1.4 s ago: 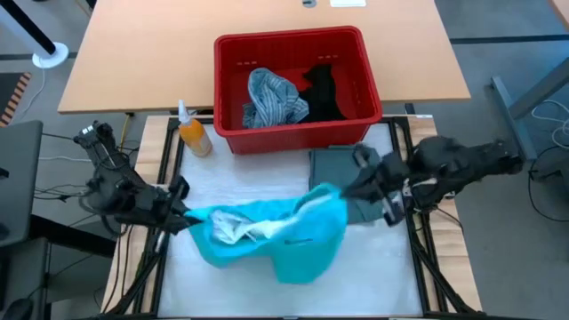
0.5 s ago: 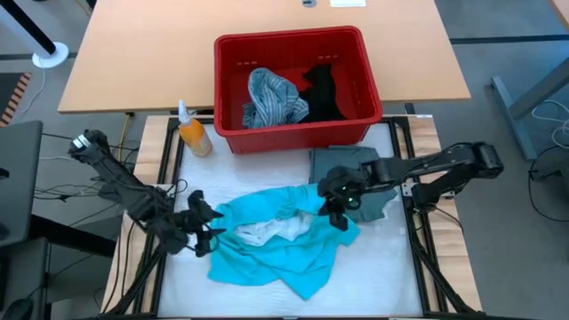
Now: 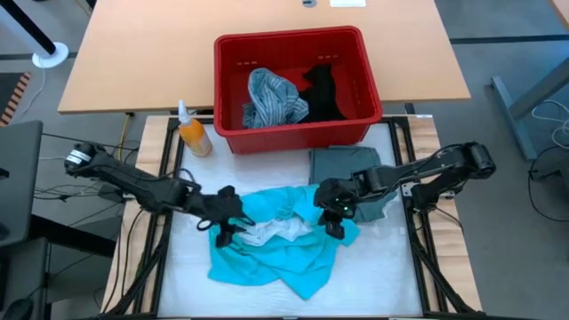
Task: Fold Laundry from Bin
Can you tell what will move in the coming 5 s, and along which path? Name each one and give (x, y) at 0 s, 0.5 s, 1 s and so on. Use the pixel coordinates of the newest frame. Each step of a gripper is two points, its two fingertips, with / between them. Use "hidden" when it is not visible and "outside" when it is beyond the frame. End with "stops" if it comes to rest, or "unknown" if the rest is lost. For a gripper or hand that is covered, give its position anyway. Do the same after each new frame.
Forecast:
robot's left gripper: (246, 219)/(245, 231) (251, 224)/(251, 230) (243, 224)/(243, 224) (236, 219)/(237, 225) (237, 223)/(237, 230) (234, 219)/(235, 223) (235, 206)/(235, 206) (228, 199)/(228, 199) (226, 204)/(226, 204) (224, 208)/(224, 208) (223, 210)/(223, 210)
robot's right gripper: (319, 225)/(319, 224) (319, 227)/(319, 226) (319, 229)/(320, 226) (319, 232)/(320, 224) (322, 239)/(323, 230) (319, 244)/(319, 235) (321, 256)/(320, 247) (319, 269)/(316, 259) (317, 262)/(310, 246) (329, 246)/(323, 232) (322, 243)/(316, 229)

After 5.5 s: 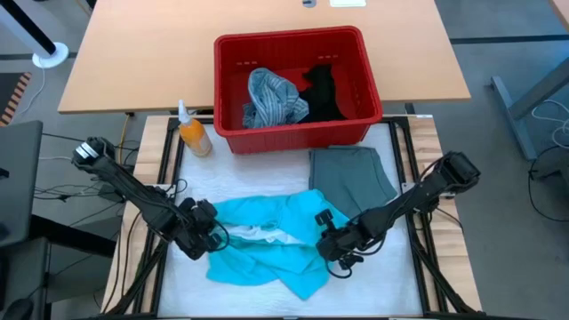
turquoise shorts: (276, 241) (276, 243) (276, 243) (276, 243) (276, 243) (276, 243) (274, 242) (272, 241) (271, 233) (271, 224) (281, 237)
robot's left gripper: (216, 223)/(216, 223) (218, 224)/(220, 233) (207, 225)/(204, 241) (213, 227)/(210, 247) (223, 226)/(221, 246) (227, 229)/(225, 244) (226, 239)/(226, 240) (210, 218)/(210, 218) (210, 264)/(209, 265) (216, 193)/(216, 193) (229, 231)/(229, 231)
robot's right gripper: (320, 242)/(320, 242) (320, 238)/(319, 236) (321, 232)/(320, 230) (320, 230)/(319, 228) (320, 228)/(319, 226) (320, 228)/(319, 226) (321, 229)/(321, 227) (338, 214)/(337, 211) (358, 265)/(355, 262) (300, 168)/(301, 167) (308, 227)/(307, 225)

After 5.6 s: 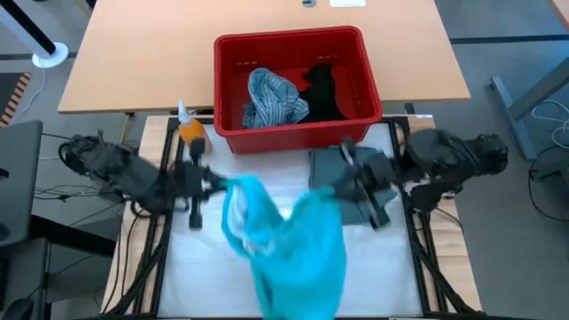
turquoise shorts: (293, 252) (284, 245) (275, 238) (267, 233) (266, 236) stops
robot's left gripper: (238, 186)/(238, 186) (226, 182)/(226, 182) (214, 252)/(214, 252) (202, 261)/(200, 275) (254, 228)/(256, 244) (287, 237)/(289, 253) (292, 251)/(294, 266) (293, 251)/(295, 265) (294, 249)/(296, 262) (294, 256)/(294, 256) (292, 258)/(292, 258)
robot's right gripper: (324, 204)/(323, 201) (321, 207)/(320, 204) (309, 259)/(308, 258) (299, 254)/(299, 253) (288, 249)/(288, 247) (292, 256)/(292, 255) (295, 259)/(295, 258) (294, 258)/(294, 257) (290, 253)/(290, 251) (292, 251)/(291, 246) (309, 240)/(306, 231)

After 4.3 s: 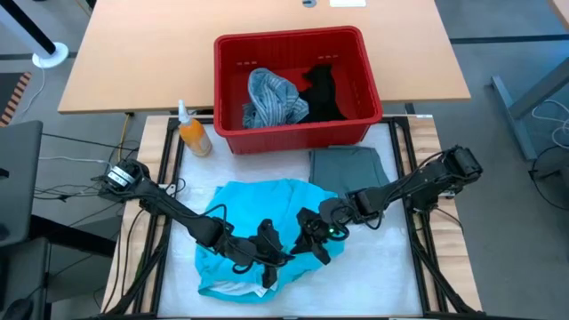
robot's left gripper: (295, 255)/(295, 256) (293, 258)/(293, 258) (280, 275)/(280, 276) (278, 275)/(278, 276) (278, 277)/(278, 278) stops
robot's right gripper: (290, 253)/(290, 250) (298, 240)/(296, 231) (323, 210)/(327, 201) (334, 201)/(341, 197) (329, 211)/(333, 203) (330, 218)/(329, 209) (328, 210)/(328, 202) (330, 219)/(329, 213) (339, 213)/(339, 213) (357, 201)/(357, 200) (366, 213)/(366, 209)

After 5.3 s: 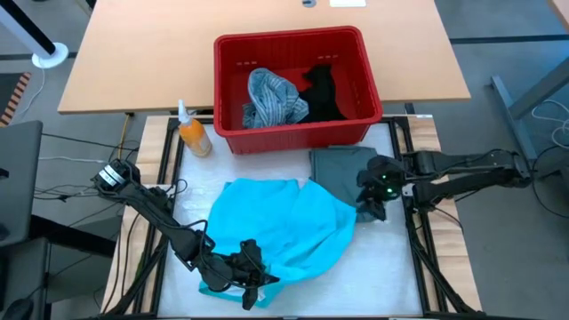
robot's left gripper: (279, 279)/(279, 279) (280, 277)/(280, 277) (280, 276)/(280, 277) (280, 277)/(280, 278) (280, 278)/(280, 279) (280, 284)/(281, 284) (289, 285)/(289, 285) (291, 281)/(291, 281) stops
robot's right gripper: (358, 214)/(358, 204) (341, 221)/(342, 210) (340, 223)/(341, 212) (339, 224)/(339, 217) (338, 225)/(338, 225) (355, 205)/(355, 205) (369, 200)/(369, 200) (366, 199)/(368, 193) (366, 236)/(358, 224) (362, 236)/(354, 225) (358, 227)/(351, 220)

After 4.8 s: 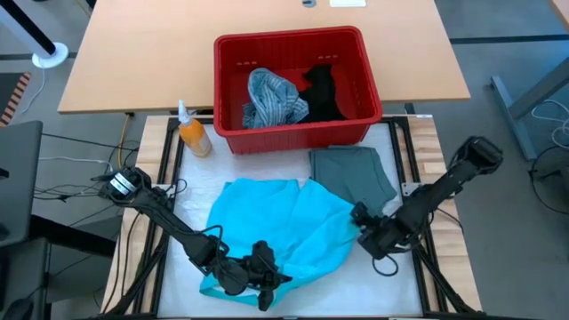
turquoise shorts: (276, 237) (276, 237) (259, 240) (244, 243) (235, 245) (234, 245) (232, 245) (229, 246) stops
robot's left gripper: (291, 278)/(291, 279) (291, 280)/(291, 280) (269, 271)/(269, 271) (234, 287)/(234, 287) (212, 282)/(212, 282) (205, 271)/(205, 271) (201, 266)/(201, 267) (194, 262)/(194, 262) (187, 260)/(191, 270) (168, 275)/(167, 293) (206, 228)/(211, 242)
robot's right gripper: (361, 231)/(353, 222) (358, 229)/(358, 228) (312, 208)/(312, 208) (244, 180)/(244, 180) (229, 183)/(229, 182) (229, 181)/(230, 173) (249, 197)/(250, 185) (257, 243)/(256, 233) (265, 241)/(265, 233) stops

